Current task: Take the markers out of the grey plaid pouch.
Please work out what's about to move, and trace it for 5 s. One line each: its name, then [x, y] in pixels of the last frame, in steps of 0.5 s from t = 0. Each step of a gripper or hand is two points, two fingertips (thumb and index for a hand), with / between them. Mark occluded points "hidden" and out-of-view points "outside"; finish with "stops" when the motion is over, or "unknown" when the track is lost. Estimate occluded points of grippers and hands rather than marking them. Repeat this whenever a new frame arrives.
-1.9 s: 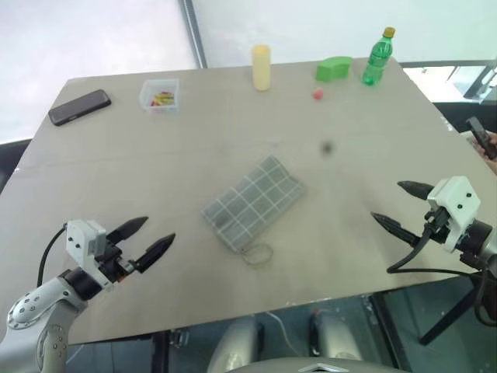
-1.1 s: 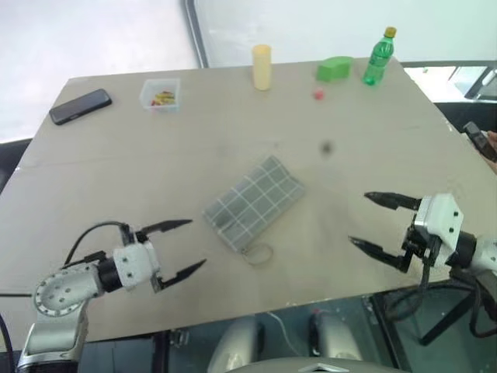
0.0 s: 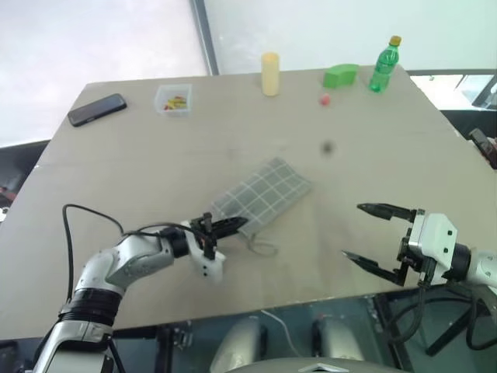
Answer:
grey plaid pouch: [261, 197] [288, 167] [295, 173] [299, 183] [300, 187] [293, 192] [291, 201] [296, 207] [302, 206] [303, 207] [306, 206]
left gripper: [248, 220]/[244, 227] [254, 180]/[254, 185] [257, 188]/[258, 191] [262, 201]/[264, 205] [264, 208]/[266, 212] [257, 213]/[260, 216] [256, 215]/[256, 218] [261, 216]/[260, 219] [267, 215]/[266, 218] [269, 215]/[269, 218] [271, 212]/[271, 215]
right gripper: [356, 205]/[342, 251] [353, 186]/[333, 224] [332, 185]/[312, 220] [293, 198]/[276, 229] [273, 205]/[269, 213] [317, 192]/[315, 195] [345, 184]/[344, 187] [358, 179]/[356, 186] [356, 169]/[346, 184] [332, 184]/[313, 197] [320, 197]/[310, 204]
human hand: [493, 140]/[484, 152] [491, 137]/[482, 150] [487, 133]/[477, 146] [487, 132]/[477, 146] [487, 131]/[477, 145] [487, 131]/[477, 145] [488, 132]/[478, 145] [491, 134]/[480, 147] stops

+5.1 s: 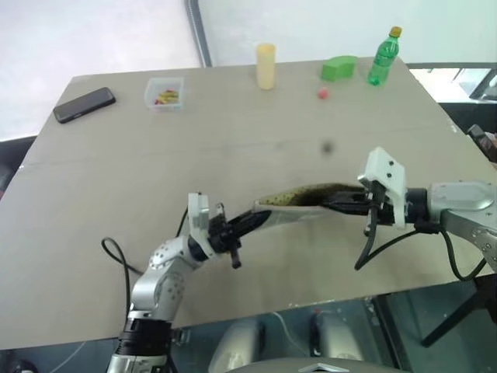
grey plaid pouch: [308, 204] [312, 211] [309, 226] [306, 224] [304, 223] [298, 218] [297, 211] [287, 199] [278, 197] [287, 204] [296, 211]
green highlighter: hidden hidden hidden hidden hidden hidden [312, 208] [364, 141] [377, 151] [370, 168] [363, 185]
left gripper: [271, 211]/[271, 214] [273, 216]/[274, 220] [278, 226]/[277, 229] [274, 230]/[274, 234] [270, 235]/[271, 238] [264, 232]/[265, 236] [262, 218]/[263, 221] [252, 202]/[252, 205] [245, 202]/[244, 205] [252, 210]/[252, 213] [260, 218]/[259, 221]
right gripper: [322, 199]/[318, 204] [295, 207]/[294, 213] [304, 217]/[304, 222] [297, 221]/[298, 227] [290, 226]/[291, 231] [282, 223]/[283, 229] [296, 203]/[292, 215] [367, 136]/[355, 144] [375, 142]/[363, 153] [358, 154]/[345, 174] [340, 166]/[327, 195]
human hand: [493, 135]/[482, 148] [493, 135]/[482, 148] [490, 133]/[479, 147] [488, 132]/[477, 147] [485, 132]/[475, 146] [482, 133]/[472, 147] [484, 134]/[474, 148] [486, 135]/[476, 148] [483, 133]/[474, 146] [485, 134]/[475, 147] [487, 135]/[477, 148]

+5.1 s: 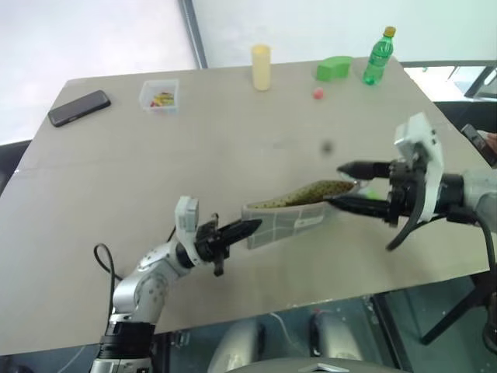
grey plaid pouch: [298, 212] [295, 224] [293, 216] [291, 217] [288, 212] [288, 208] [302, 214] [303, 219] [304, 215] [315, 215] [311, 208]
left gripper: [262, 220]/[261, 223] [263, 234]/[262, 237] [263, 235]/[262, 238] [259, 230]/[258, 233] [252, 223]/[253, 227] [252, 216]/[253, 219] [269, 214]/[270, 217] [271, 219]/[271, 222] [273, 220]/[274, 223] [284, 209]/[283, 212] [279, 208]/[281, 211]
right gripper: [337, 169]/[324, 199] [312, 208]/[306, 224] [288, 209]/[277, 227] [284, 210]/[275, 226] [282, 207]/[278, 222] [278, 204]/[279, 214] [298, 205]/[300, 216] [287, 214]/[290, 225] [283, 217]/[287, 227] [303, 210]/[305, 219] [305, 207]/[305, 214]

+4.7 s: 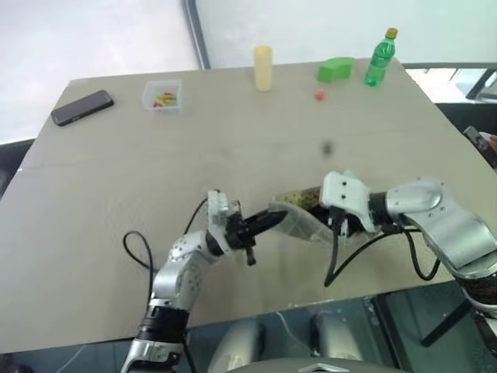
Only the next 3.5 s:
grey plaid pouch: [317, 215] [307, 203] [301, 198] [295, 189] [282, 183] [254, 184] [226, 185] [200, 186]
black marker with red cap: hidden hidden [323, 204] [322, 180] [346, 137] [363, 158] [379, 178] [388, 186]
left gripper: [287, 211]/[287, 214] [274, 206]/[277, 210] [265, 200]/[268, 203] [258, 197]/[260, 200] [248, 199]/[250, 202] [224, 203]/[227, 207] [201, 207]/[205, 212] [182, 215]/[186, 220]
right gripper: [309, 210]/[310, 218] [302, 204]/[302, 211] [305, 198]/[304, 204] [312, 173]/[312, 182] [342, 129]/[339, 138] [361, 138]/[348, 154] [380, 147]/[358, 171] [380, 159]/[356, 189]

